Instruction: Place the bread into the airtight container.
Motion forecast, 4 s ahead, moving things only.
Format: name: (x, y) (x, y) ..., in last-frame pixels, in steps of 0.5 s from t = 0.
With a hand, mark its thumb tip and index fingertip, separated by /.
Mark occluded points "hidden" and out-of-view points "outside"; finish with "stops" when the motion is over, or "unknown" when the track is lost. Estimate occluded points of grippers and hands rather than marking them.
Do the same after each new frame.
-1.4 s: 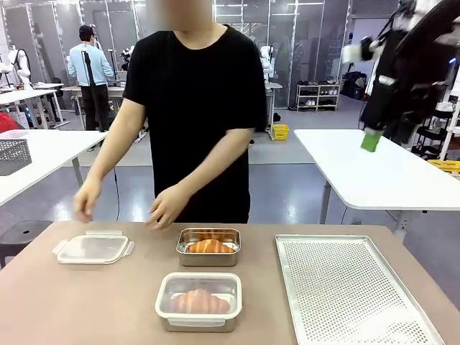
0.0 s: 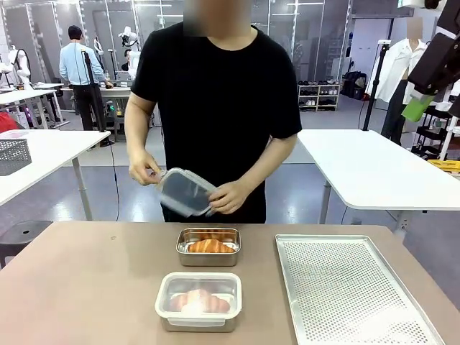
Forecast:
clear lid with white rim: (187, 193) (208, 238) stops
human hand on the left: (160, 172)/(157, 181) (178, 232)/(169, 236) (177, 234)/(169, 239) (202, 222)/(203, 244) (206, 221)/(190, 251) (189, 249)/(192, 262) (181, 223)/(182, 230) (178, 216)/(175, 220) (188, 215)/(184, 220)
human hand on the right: (211, 192)/(208, 199) (241, 239)/(241, 249) (239, 241)/(239, 252) (217, 221)/(206, 239) (213, 218)/(216, 245) (229, 250)/(219, 255) (264, 208)/(265, 214) (268, 207)/(273, 212) (259, 218)/(263, 223)

